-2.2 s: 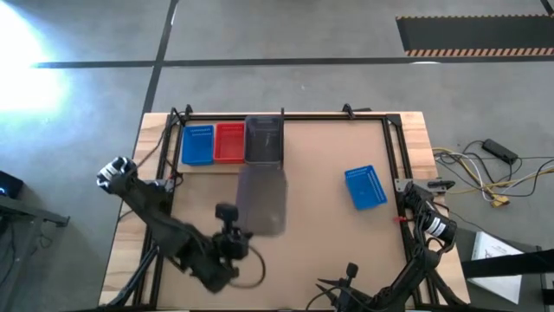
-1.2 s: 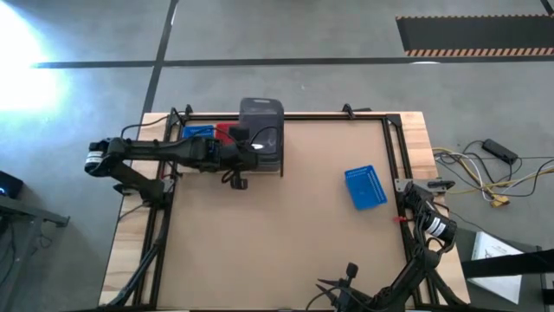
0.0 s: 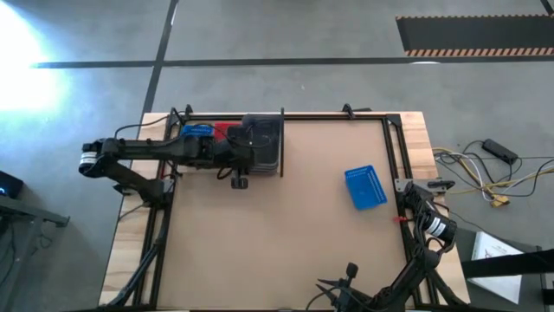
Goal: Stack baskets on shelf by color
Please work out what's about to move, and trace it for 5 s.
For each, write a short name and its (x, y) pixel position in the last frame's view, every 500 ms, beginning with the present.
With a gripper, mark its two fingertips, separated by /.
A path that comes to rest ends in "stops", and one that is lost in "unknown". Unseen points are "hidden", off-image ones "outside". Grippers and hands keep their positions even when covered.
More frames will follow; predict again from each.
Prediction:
blue plastic basket: (365, 187) (365, 187) (365, 187) (365, 187) (365, 187) (365, 187) (365, 187) (365, 192) (341, 211) (289, 234) (268, 238)
robot's left gripper: (256, 153)/(256, 162) (249, 184)/(248, 188) (256, 178)/(256, 179) (267, 169)/(267, 170) (269, 179)/(269, 181) (269, 261)/(269, 262) (273, 287)/(273, 289) (274, 288)/(274, 289) (274, 288)/(273, 290) (255, 294)/(255, 295) (247, 299)/(246, 300)
robot's right gripper: (316, 284)/(317, 281) (316, 284)/(317, 281) (314, 282)/(315, 279) (314, 282)/(315, 280) (317, 285)/(318, 282) (350, 233)/(351, 231) (364, 209)/(366, 201) (364, 210)/(364, 204) (324, 234)/(324, 234) (272, 257)/(272, 257) (251, 263)/(250, 256)

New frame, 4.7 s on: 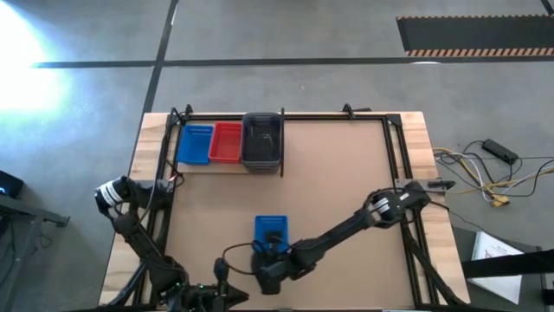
blue plastic basket: (271, 238) (266, 238) (266, 238) (266, 238) (266, 238) (254, 233) (235, 213) (197, 144) stops
robot's left gripper: (249, 296)/(249, 298) (247, 298)/(247, 300) (268, 277)/(268, 279) (270, 262)/(267, 275) (269, 256)/(268, 265) (268, 264)/(267, 265) (236, 238)/(236, 238) (207, 166)/(207, 166) (193, 154)/(193, 154) (196, 159)/(196, 159) (201, 158)/(201, 159)
robot's right gripper: (256, 258)/(256, 258) (264, 265)/(264, 255) (309, 300)/(311, 291) (320, 295)/(322, 290) (319, 290)/(320, 286) (318, 291)/(320, 287) (318, 291)/(320, 287) (318, 291)/(319, 288) (315, 288)/(316, 285) stops

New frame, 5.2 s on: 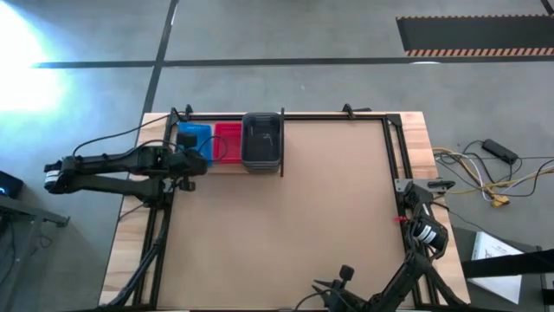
robot's left gripper: (201, 157)/(201, 160) (201, 150)/(203, 158) (200, 168)/(200, 171) (197, 163)/(197, 166) (202, 177)/(203, 180) (234, 204)/(234, 206) (235, 193)/(235, 196) (209, 174)/(209, 176) (212, 180)/(212, 183) (218, 187)/(218, 190) (218, 188)/(218, 190)
robot's right gripper: (312, 285)/(313, 282) (312, 285)/(313, 282) (312, 285)/(313, 282) (311, 285)/(313, 281) (326, 266)/(326, 266) (329, 231)/(329, 231) (345, 208)/(345, 208) (350, 205)/(350, 205) (351, 204)/(351, 204) (350, 204)/(350, 204) (350, 192)/(350, 192)

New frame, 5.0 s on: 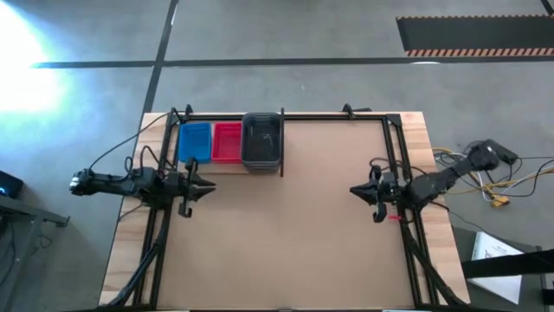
robot's right gripper: (350, 192)/(350, 192) (351, 179)/(351, 179) (348, 183)/(348, 183) stops

